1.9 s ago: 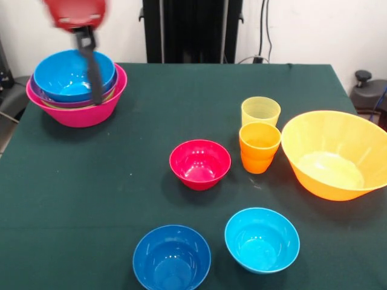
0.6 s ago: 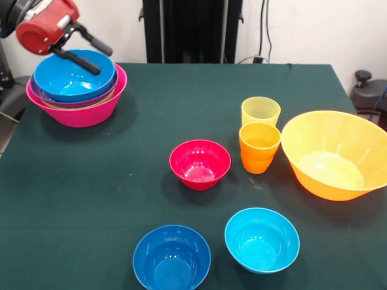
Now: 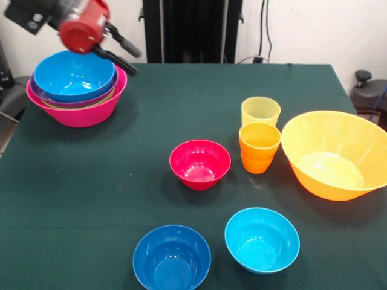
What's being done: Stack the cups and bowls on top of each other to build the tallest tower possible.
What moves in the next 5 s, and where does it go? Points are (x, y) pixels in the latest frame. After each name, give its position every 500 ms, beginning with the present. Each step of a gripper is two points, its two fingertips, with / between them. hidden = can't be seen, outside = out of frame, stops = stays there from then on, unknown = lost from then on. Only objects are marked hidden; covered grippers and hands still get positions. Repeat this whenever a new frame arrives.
gripper: (139, 53)/(136, 65) (166, 78)/(173, 90) (161, 64)/(169, 74) (135, 51)/(135, 56) (140, 59)/(137, 63) (183, 46)/(183, 50) (198, 66)/(200, 72) (221, 102)/(228, 115) (205, 101)/(210, 114) (173, 98)/(176, 111) (153, 103)/(153, 116)

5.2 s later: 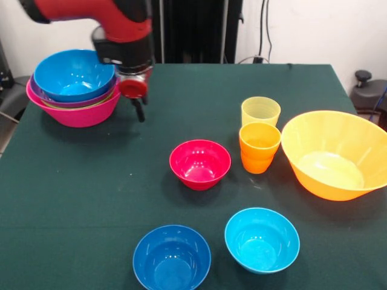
small red bowl: (200, 164) (200, 164) (200, 164) (200, 164) (200, 164) (201, 166) (199, 169) (194, 172) (190, 175) stops
medium blue bowl: (74, 76) (66, 75) stops
gripper: (147, 104)/(144, 116) (135, 104)/(128, 116) (155, 101)/(158, 114) (170, 94)/(174, 108) (171, 106)/(175, 120) (200, 132)/(204, 147) (214, 137)/(218, 154) (206, 138)/(210, 154) (180, 109)/(182, 127) (168, 76)/(169, 94) (145, 78)/(144, 96)

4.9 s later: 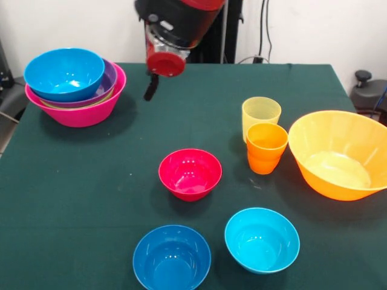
gripper: (149, 75)/(147, 93) (146, 99)/(144, 117) (164, 121)/(162, 139) (172, 123)/(171, 141) (173, 123)/(171, 141) (199, 139)/(197, 157) (226, 156)/(221, 174) (235, 160)/(231, 179) (236, 163)/(232, 182) (232, 167)/(229, 186) (225, 171)/(223, 189)

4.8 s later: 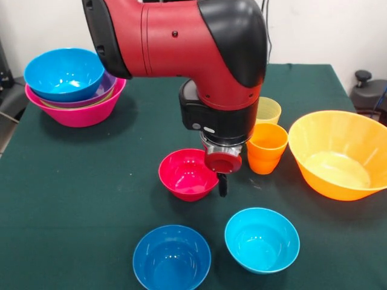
small red bowl: (190, 175) (190, 175) (186, 174) (176, 172) (161, 168) (159, 164) stops
gripper: (227, 170)/(225, 188) (225, 170)/(223, 189) (223, 171)/(220, 189) (213, 174)/(210, 192) (191, 176)/(188, 195) (180, 180)/(178, 199) (188, 178)/(184, 198) (174, 166)/(165, 185) (142, 163)/(131, 181) (156, 157)/(149, 177) (156, 154)/(150, 173)

